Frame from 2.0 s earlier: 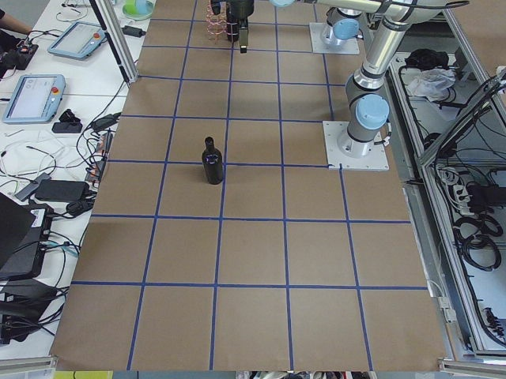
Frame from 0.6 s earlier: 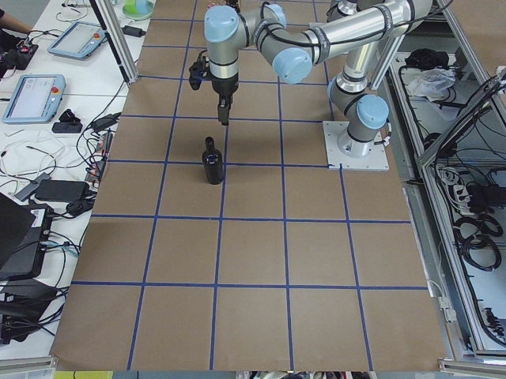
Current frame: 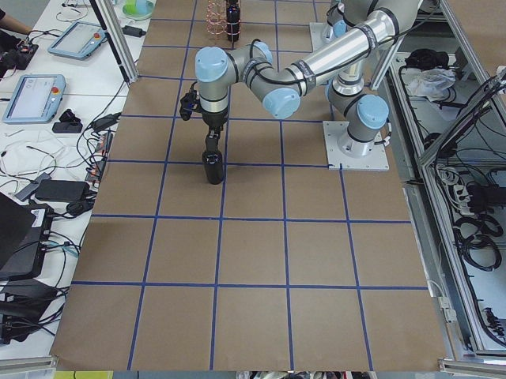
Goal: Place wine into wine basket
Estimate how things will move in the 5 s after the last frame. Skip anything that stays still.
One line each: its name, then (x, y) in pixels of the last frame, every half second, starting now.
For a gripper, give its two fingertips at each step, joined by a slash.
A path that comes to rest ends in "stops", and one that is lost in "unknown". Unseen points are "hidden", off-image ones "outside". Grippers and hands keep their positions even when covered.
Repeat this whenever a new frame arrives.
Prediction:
dark wine bottle: (212, 163) (212, 163) (212, 163) (212, 164) (212, 164) (212, 165) (221, 142) (230, 118) (243, 100) (258, 85) (270, 73)
robot's left gripper: (213, 153)/(219, 132) (207, 161)/(212, 140) (207, 160)/(210, 139) (209, 160)/(211, 140) (211, 158)/(212, 144) (211, 154)/(211, 147) (212, 143)/(213, 136) (227, 105)/(227, 98) (255, 72)/(255, 66) (270, 56)/(269, 51) (271, 57)/(270, 52)

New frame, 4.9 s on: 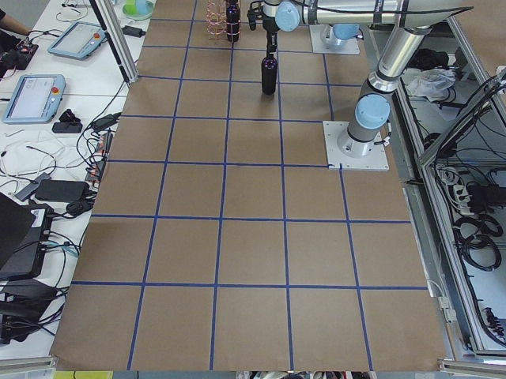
robot's left gripper: (271, 57)/(270, 52) (271, 58)/(270, 53) (272, 59)/(271, 54) (272, 60)/(270, 52) (260, 53)/(258, 40) (245, 59)/(246, 43) (242, 72)/(244, 55) (242, 76)/(243, 59) (244, 77)/(245, 61) stops
robot's right gripper: outside outside outside outside outside outside outside (259, 18)/(261, 6) (268, 37)/(270, 23) (270, 47)/(272, 34) (271, 55)/(273, 42)

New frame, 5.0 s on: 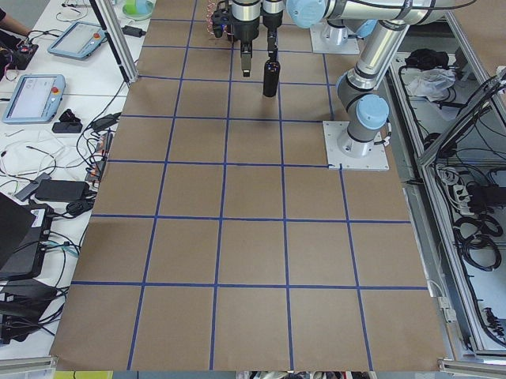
dark wine bottle: (271, 75) (271, 75) (271, 75) (271, 75) (271, 76) (268, 68) (262, 45) (258, 21) hidden hidden hidden
robot's left gripper: (247, 76)/(247, 58) (248, 79)/(248, 60) (248, 79)/(248, 61) (247, 80)/(247, 62) (247, 80)/(247, 62) (246, 80)/(246, 62) (246, 81)/(246, 62) (245, 80)/(245, 62) (242, 67)/(240, 50) (238, 62)/(238, 47) (237, 62)/(239, 47)
robot's right gripper: (271, 56)/(273, 42) (272, 60)/(273, 47) (272, 64)/(274, 52) (273, 63)/(274, 54) (273, 62)/(274, 57) (272, 59)/(272, 54) (265, 30)/(265, 25) outside outside outside outside

